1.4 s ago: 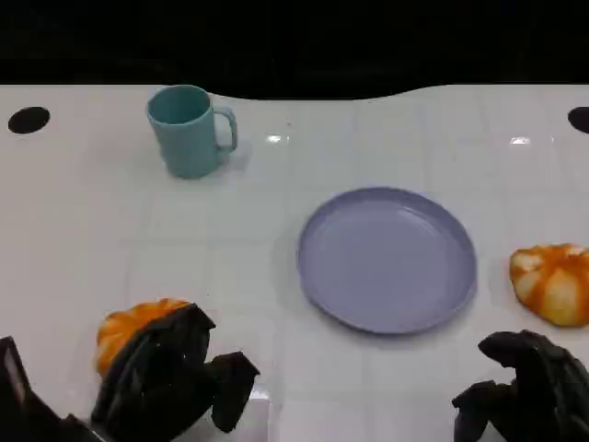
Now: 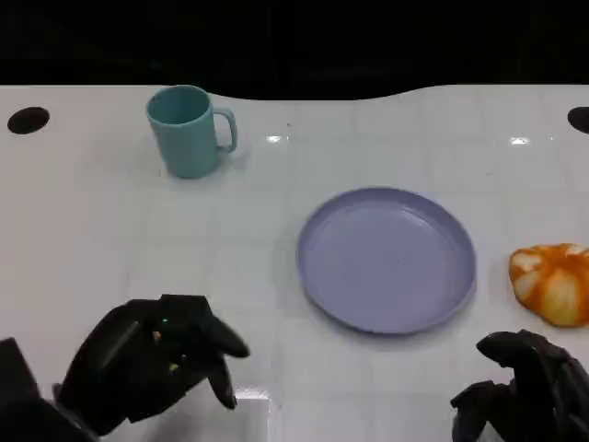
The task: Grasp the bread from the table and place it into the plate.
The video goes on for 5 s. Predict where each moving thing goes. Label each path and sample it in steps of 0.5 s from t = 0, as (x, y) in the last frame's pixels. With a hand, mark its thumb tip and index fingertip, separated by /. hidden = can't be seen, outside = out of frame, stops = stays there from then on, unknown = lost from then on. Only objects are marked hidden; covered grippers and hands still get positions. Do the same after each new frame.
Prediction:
orange striped bread roll: (150, 343) (150, 343) (151, 345) (152, 344) (153, 334) (154, 317) (193, 260) (273, 214) (334, 218) (376, 239) (388, 285)
left black robot hand: (231, 406)/(248, 353) (208, 407)/(230, 277) (179, 407)/(204, 285) (155, 396)/(184, 293) (150, 369)/(177, 294) (160, 345)/(175, 285) (200, 287)/(211, 231) (276, 242)/(289, 186) (331, 247)/(350, 190) (365, 270)/(392, 208) (358, 281)/(390, 184)

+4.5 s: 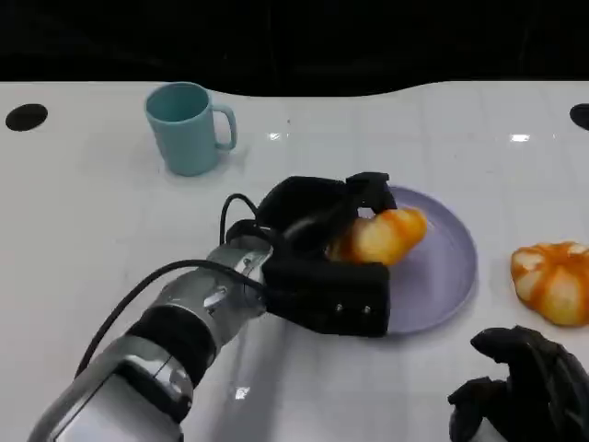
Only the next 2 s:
orange striped bread roll: (376, 239) (388, 285) stops
left black robot hand: (365, 270)/(392, 208) (358, 281)/(390, 184) (336, 279)/(353, 183) (303, 317)/(305, 264) (258, 398)/(276, 344)

